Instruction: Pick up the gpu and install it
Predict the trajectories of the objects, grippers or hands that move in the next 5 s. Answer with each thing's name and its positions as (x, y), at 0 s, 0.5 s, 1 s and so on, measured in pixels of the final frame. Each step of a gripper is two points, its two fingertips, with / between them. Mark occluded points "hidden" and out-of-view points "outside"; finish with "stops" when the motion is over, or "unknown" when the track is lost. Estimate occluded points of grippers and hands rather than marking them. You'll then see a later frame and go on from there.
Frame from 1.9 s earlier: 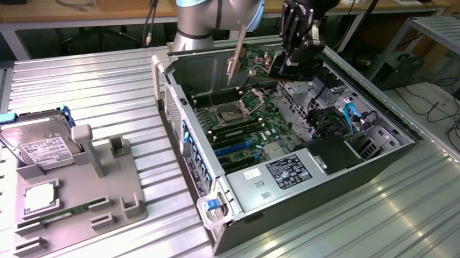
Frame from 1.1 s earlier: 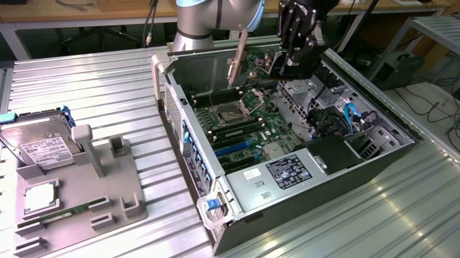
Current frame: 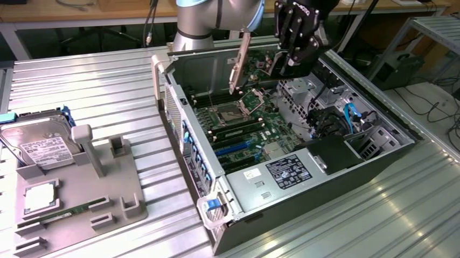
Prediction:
green graphics card with black fan: (277, 64) (277, 66) (277, 67) (277, 68) (277, 68) (277, 70) (276, 72) (275, 76) (272, 85) (268, 93) (265, 101)
gripper: (281, 66)/(286, 72) (281, 66)/(286, 72) (280, 66)/(286, 72) (281, 67)/(287, 73) (281, 68)/(287, 74) (281, 70)/(286, 76) (280, 71)/(286, 78) (279, 76)/(285, 82) (276, 86)/(281, 91) (273, 94)/(278, 100) (270, 99)/(274, 105)

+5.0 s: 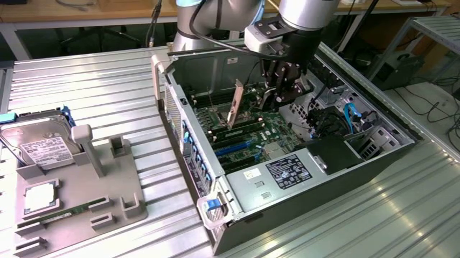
green graphics card with black fan: (265, 101) (265, 102) (264, 102) (263, 103) (262, 104) (260, 107) (257, 109) (255, 112) (253, 115) (250, 118) (248, 120)
gripper: (270, 99)/(274, 105) (269, 100)/(274, 105) (269, 100)/(274, 106) (268, 100)/(272, 106) (267, 101)/(271, 107) (266, 104)/(270, 110) (263, 106)/(268, 112) (262, 109)/(266, 115) (258, 112)/(262, 118) (256, 116)/(259, 122) (253, 118)/(257, 124)

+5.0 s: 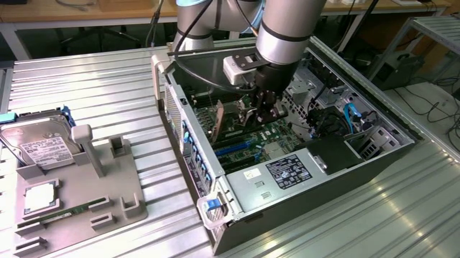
green graphics card with black fan: (248, 120) (245, 123) (244, 125) (244, 125) (244, 126) (241, 127) (237, 128) (236, 130) (235, 131) (232, 132) (231, 134)
gripper: (253, 118)/(257, 124) (251, 121)/(254, 127) (251, 121)/(254, 127) (251, 122)/(255, 128) (251, 123)/(255, 129) (249, 124)/(253, 130) (245, 126)/(248, 132) (244, 128)/(248, 134) (243, 129)/(246, 135) (241, 131)/(244, 137) (239, 133)/(243, 139)

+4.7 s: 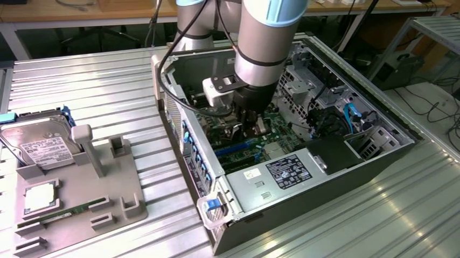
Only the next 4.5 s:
green graphics card with black fan: (231, 133) (230, 134) (230, 136) (230, 136) (229, 137) (228, 138) stops
gripper: (241, 131)/(244, 138) (239, 134)/(242, 140) (238, 135)/(242, 141) (238, 136)/(241, 142) (237, 136)/(240, 142) (236, 138)/(239, 144) stops

